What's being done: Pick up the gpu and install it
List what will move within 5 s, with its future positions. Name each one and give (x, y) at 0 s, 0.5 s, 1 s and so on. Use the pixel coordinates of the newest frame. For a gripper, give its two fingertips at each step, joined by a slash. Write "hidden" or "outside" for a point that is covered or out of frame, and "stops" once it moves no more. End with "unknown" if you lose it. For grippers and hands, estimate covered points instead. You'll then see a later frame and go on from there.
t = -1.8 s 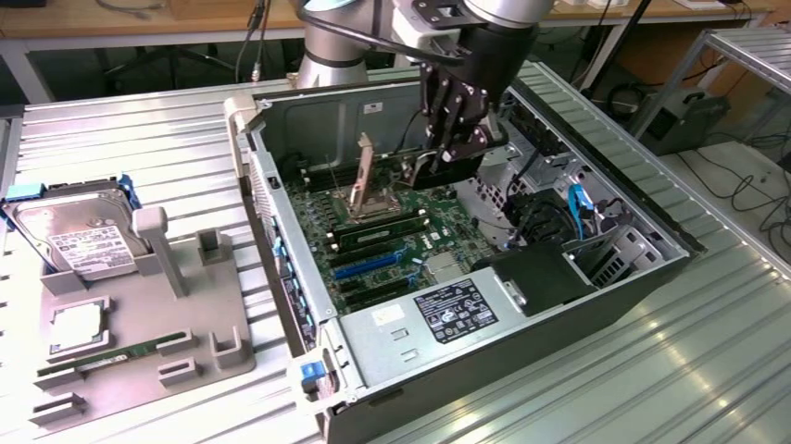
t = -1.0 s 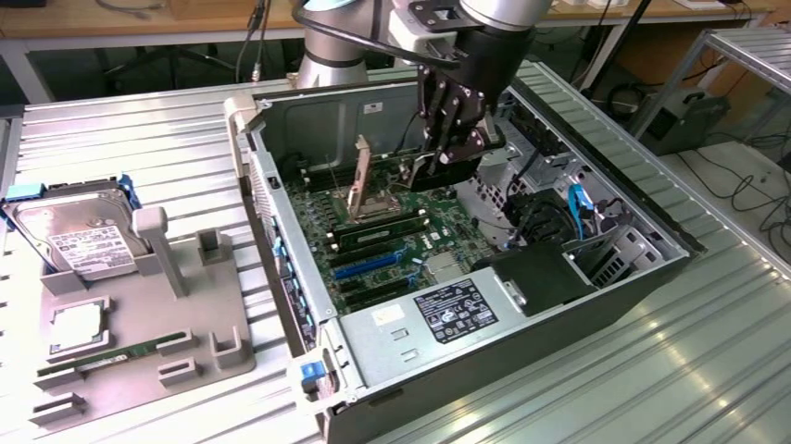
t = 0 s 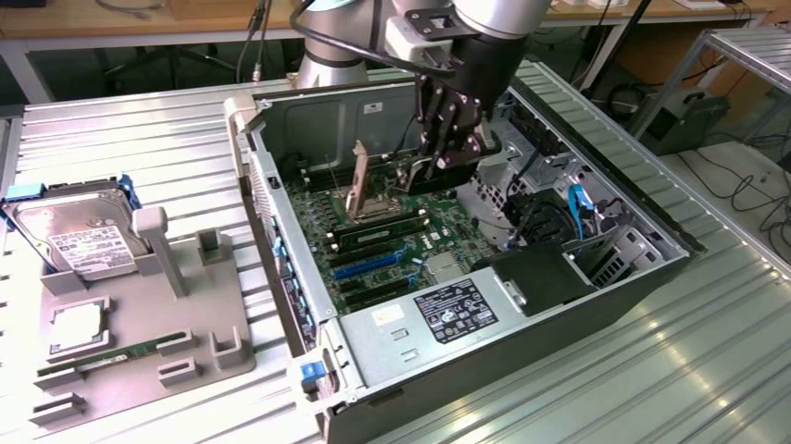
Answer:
graphics card with metal bracket: (413, 180) (412, 183) (412, 187) (410, 189) (409, 192) (407, 195) (404, 198) (402, 200) stops
black robot gripper: (451, 168)/(447, 160) (450, 171)/(446, 163) (450, 173)/(446, 166) (448, 176)/(444, 169) (446, 179)/(442, 172) (444, 183)/(440, 175) (441, 185)/(437, 178) (439, 188)/(435, 180) stops

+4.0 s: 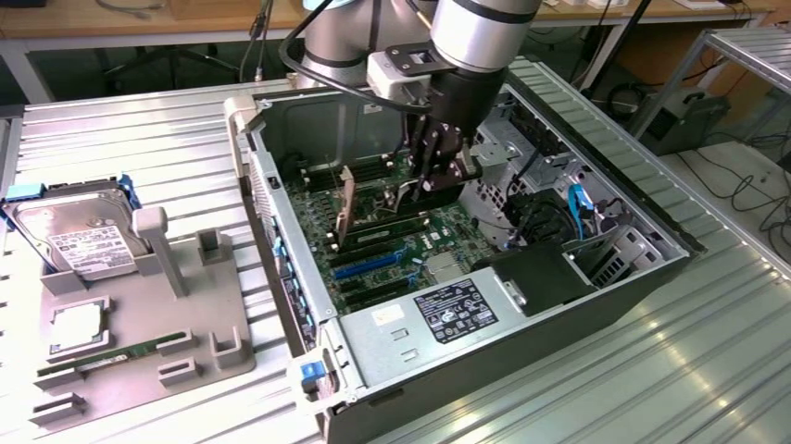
graphics card with metal bracket: (400, 202) (399, 203) (399, 204) (398, 205) (398, 205) (396, 206) (395, 206) (393, 208) (392, 210) stops
black robot gripper: (438, 190)/(434, 183) (436, 191)/(432, 183) (435, 192)/(431, 184) (434, 192)/(430, 185) (434, 192)/(430, 185) (432, 193)/(429, 186) (431, 194)/(427, 187) (429, 197)/(426, 189) (427, 199)/(423, 191) stops

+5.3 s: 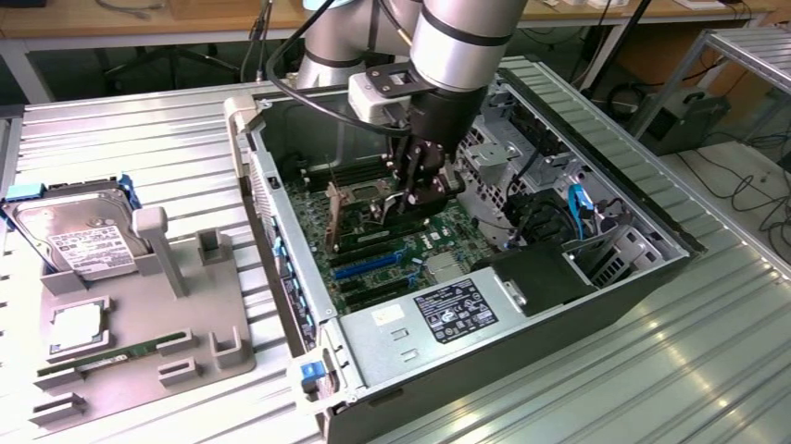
graphics card with metal bracket: (387, 215) (385, 216) (384, 217) (383, 218) (381, 219) (380, 221) (378, 224) (377, 227) (375, 230) (373, 232) (370, 236)
black robot gripper: (421, 203)/(418, 196) (420, 205)/(416, 197) (418, 206)/(414, 198) (416, 207)/(413, 199) (415, 208)/(411, 201) (413, 210)/(409, 203) (411, 213)/(407, 206) (408, 216)/(405, 209) (406, 220)/(403, 212) (404, 223)/(400, 215) (400, 226)/(396, 219)

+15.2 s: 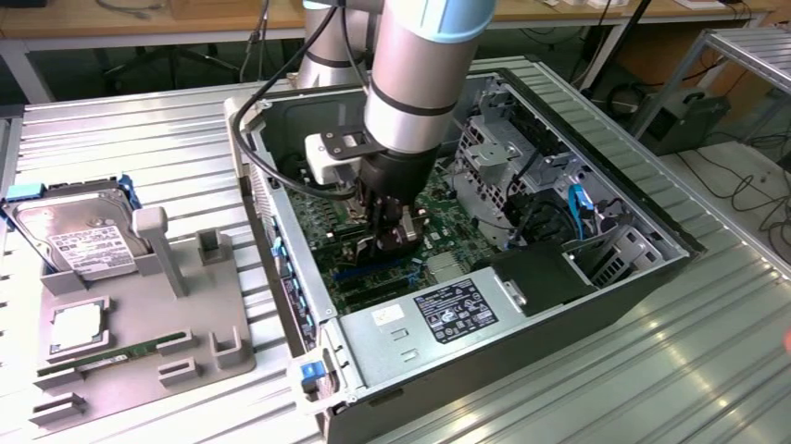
black robot gripper: (389, 245)/(386, 238) (389, 246)/(386, 239) (389, 247)/(386, 239) (390, 248)/(385, 237) (391, 251)/(383, 233) (392, 253)/(382, 228) (393, 245)/(383, 221) (393, 238)/(383, 213) (394, 230)/(384, 205) (400, 221)/(390, 197) (409, 212)/(399, 187)

